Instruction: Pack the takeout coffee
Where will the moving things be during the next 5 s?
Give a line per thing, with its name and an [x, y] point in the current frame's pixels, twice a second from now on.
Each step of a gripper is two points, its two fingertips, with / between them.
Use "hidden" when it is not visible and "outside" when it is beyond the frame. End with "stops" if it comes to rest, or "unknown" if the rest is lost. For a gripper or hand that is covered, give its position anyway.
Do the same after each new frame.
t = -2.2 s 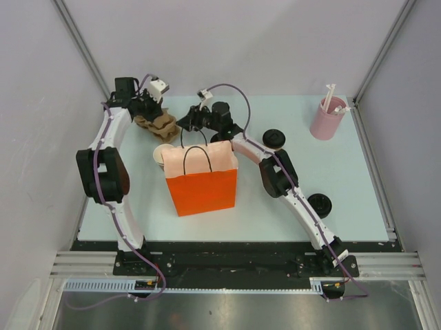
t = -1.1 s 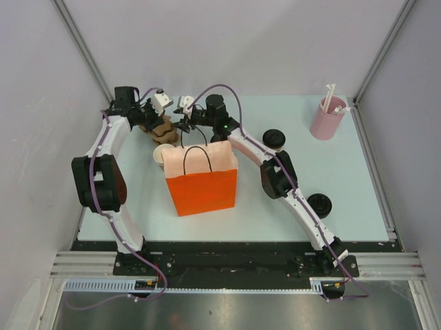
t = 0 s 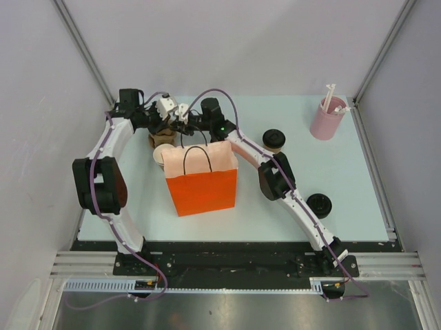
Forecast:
brown pulp cup carrier: [163, 128] [161, 124] [161, 122] [161, 121] [161, 120] [161, 113] [161, 104] [161, 96] [170, 67] [186, 51] [217, 57]
robot's left gripper: [169, 124]/[170, 126] [156, 111]/[168, 120] [140, 118]/[151, 120] [140, 128]/[150, 128] [139, 130]/[150, 129] [147, 136]/[151, 135] [149, 135]/[149, 135] [149, 136]/[149, 136] [144, 138]/[148, 137] [137, 141]/[150, 136] [127, 136]/[144, 134]
robot's right gripper: [170, 129]/[170, 126] [170, 127]/[170, 126] [167, 129]/[167, 129] [168, 132]/[168, 132] [168, 132]/[168, 132] [167, 132]/[167, 132] [167, 122]/[167, 122] [171, 98]/[171, 98] [176, 76]/[176, 76] [190, 56]/[190, 56] [215, 63]/[215, 63]

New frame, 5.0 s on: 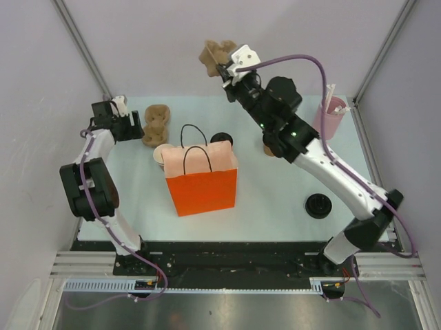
brown pulp cup carrier: [218, 57] [270, 109] [284, 172] [275, 186] [274, 194] [279, 197] [283, 200] [283, 185] [275, 146] [249, 138] [222, 137]
orange paper bag: [201, 179] [201, 179] [201, 179] [201, 179] [201, 179] [201, 179] [201, 179] [201, 179] [201, 179] [207, 180] [214, 181]
robot's left gripper: [126, 135]/[143, 133] [131, 130]/[151, 133] [131, 131]/[153, 137] [133, 132]/[155, 139] [133, 132]/[155, 139] [134, 133]/[156, 140] [133, 133]/[155, 141] [150, 134]/[169, 147] [173, 138]/[185, 153] [188, 154]/[188, 154] [192, 159]/[192, 159]
robot's right gripper: [218, 64]/[218, 64] [272, 110]/[272, 110] [275, 162]/[275, 162] [260, 188]/[260, 188] [252, 186]/[270, 180] [270, 195]/[290, 192] [275, 202]/[287, 200] [277, 189]/[286, 187] [271, 138]/[280, 136] [230, 136]/[239, 132] [221, 131]/[230, 126]

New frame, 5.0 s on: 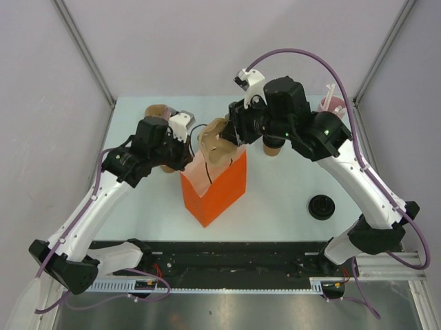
brown pulp cup carrier: [222, 138] [222, 124] [218, 122] [228, 125] [233, 145] [236, 166] [231, 157] [238, 166] [240, 175] [239, 180] [238, 183]
orange paper bag: [214, 181] [225, 175] [231, 175] [234, 176] [239, 178] [236, 181] [237, 181] [238, 182] stops
robot's left gripper: [192, 158]/[192, 158] [194, 160]/[199, 160] [189, 151]/[208, 153] [206, 138]/[215, 141] [210, 136]/[210, 136] [210, 141]/[210, 141] [212, 145]/[212, 145] [209, 143]/[209, 143] [205, 141]/[205, 141] [200, 140]/[200, 140] [196, 136]/[196, 136]
robot's right gripper: [221, 133]/[230, 127] [220, 119]/[228, 113] [218, 116]/[225, 110] [227, 121]/[234, 115] [230, 143]/[235, 136] [232, 163]/[236, 154] [223, 141]/[228, 132] [237, 162]/[242, 154] [240, 172]/[245, 164] [242, 182]/[246, 173] [244, 189]/[248, 180]

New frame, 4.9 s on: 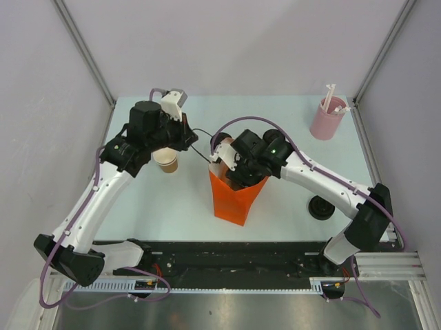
brown pulp cup carrier: [238, 183] hidden hidden hidden [234, 194] [236, 194] [235, 195] stops
orange paper bag: [236, 185] [237, 183] [237, 187] [232, 189] [231, 188] [237, 191] [234, 192] [229, 192] stops
robot's left gripper: [196, 136]/[196, 136] [195, 139]/[195, 139] [196, 134]/[196, 134] [197, 144]/[197, 144] [196, 143]/[196, 143] [197, 143]/[197, 143] [198, 144]/[198, 144] [200, 146]/[200, 146] [200, 147]/[200, 147] [200, 148]/[200, 148] [196, 151]/[196, 151]
robot's right gripper: [245, 188]/[248, 179] [246, 194]/[249, 186] [248, 204]/[252, 197] [244, 213]/[249, 202] [235, 208]/[244, 187] [230, 200]/[240, 178] [224, 183]/[236, 159] [215, 179]/[230, 157] [217, 170]/[233, 147] [267, 113]/[294, 102] [266, 138]/[277, 131]

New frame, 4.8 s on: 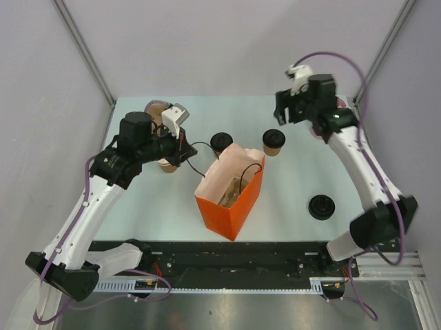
brown coffee cup with black lid: [274, 142] [274, 142] [274, 142] [273, 141] [275, 136] [267, 122] [245, 127] [237, 158] [242, 175] [245, 181] [243, 183]
robot's left gripper: [196, 150]/[196, 150] [197, 152]/[197, 152] [199, 152]/[199, 152] [199, 152]/[199, 152] [199, 152]/[199, 152] [196, 150]/[204, 155] [200, 160]/[209, 168] [209, 173]/[211, 175] [212, 173]/[212, 173] stops
robot's right gripper: [275, 114]/[292, 108] [265, 138]/[275, 129] [265, 145]/[270, 138] [267, 143]/[270, 140] [268, 142]/[268, 141] [272, 111]/[272, 110] [244, 135]/[245, 134] [234, 159]/[234, 158] [243, 174]/[243, 174] [244, 186]/[244, 185] [241, 188]/[241, 188]

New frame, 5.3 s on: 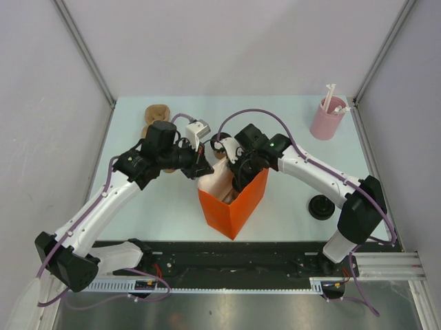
robot's left gripper: [214, 170]/[214, 170] [213, 169]/[213, 169] [213, 168]/[213, 168] [213, 168]/[213, 168] [213, 168]/[213, 168] [213, 167]/[213, 167] [213, 167]/[213, 167] [213, 167]/[213, 167] [211, 164]/[215, 168] [207, 157]/[219, 169] [201, 144]/[216, 163]
robot's right gripper: [239, 187]/[240, 186] [238, 183]/[239, 183] [238, 182]/[238, 181] [238, 185]/[244, 178] [235, 184]/[244, 172] [232, 177]/[241, 162] [232, 170]/[242, 153] [239, 164]/[249, 143] [240, 162]/[251, 141] [239, 161]/[250, 141] [243, 156]/[255, 136]

